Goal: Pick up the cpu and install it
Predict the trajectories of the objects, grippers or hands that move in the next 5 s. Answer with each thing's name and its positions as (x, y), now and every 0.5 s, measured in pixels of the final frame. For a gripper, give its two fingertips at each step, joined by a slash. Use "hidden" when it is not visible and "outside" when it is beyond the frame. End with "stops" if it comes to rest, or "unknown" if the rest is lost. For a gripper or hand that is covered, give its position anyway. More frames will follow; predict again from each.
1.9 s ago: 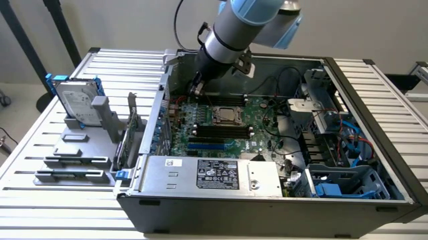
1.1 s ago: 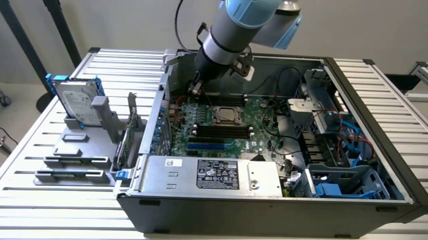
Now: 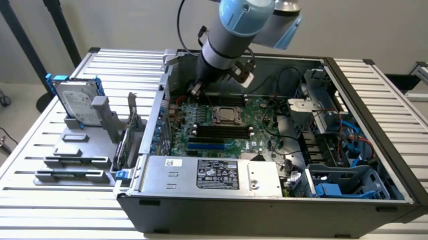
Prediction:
thin metal CPU socket lever: (208, 99) (208, 99) (208, 99) (208, 99) (209, 99) (212, 98) (214, 98) (217, 98) (222, 99) stops
gripper: (198, 93)/(198, 92) (198, 92)/(199, 92) (199, 92)/(199, 92) (199, 89)/(199, 89) (201, 89)/(201, 89) (205, 89)/(205, 89) (209, 89)/(209, 89) (212, 90)/(212, 89) (214, 91)/(214, 91) (214, 94)/(214, 94) (214, 95)/(214, 95)

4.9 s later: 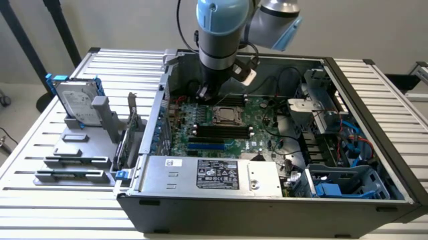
gripper: (214, 95)/(214, 95) (214, 96)/(214, 96) (214, 97)/(214, 97) (214, 99)/(214, 99) (215, 100)/(215, 100) (215, 101)/(215, 101) stops

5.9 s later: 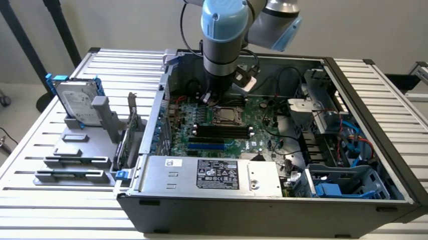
gripper: (217, 103)/(218, 102) (218, 103)/(218, 103) (220, 104)/(220, 103) (221, 104)/(221, 104) (221, 104)/(221, 104) (223, 105)/(223, 104) (225, 105)/(225, 105) (226, 105)/(226, 105) (228, 105)/(228, 105) stops

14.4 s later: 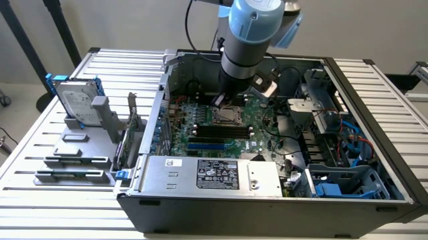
gripper: (226, 105)/(226, 105) (224, 106)/(224, 106) (222, 107)/(222, 107) (221, 108)/(221, 108) (220, 109)/(220, 109) (218, 112)/(218, 111) (217, 113)/(217, 113) (215, 115)/(215, 115) (213, 115)/(213, 115) (211, 117)/(211, 117) (211, 119)/(211, 119)

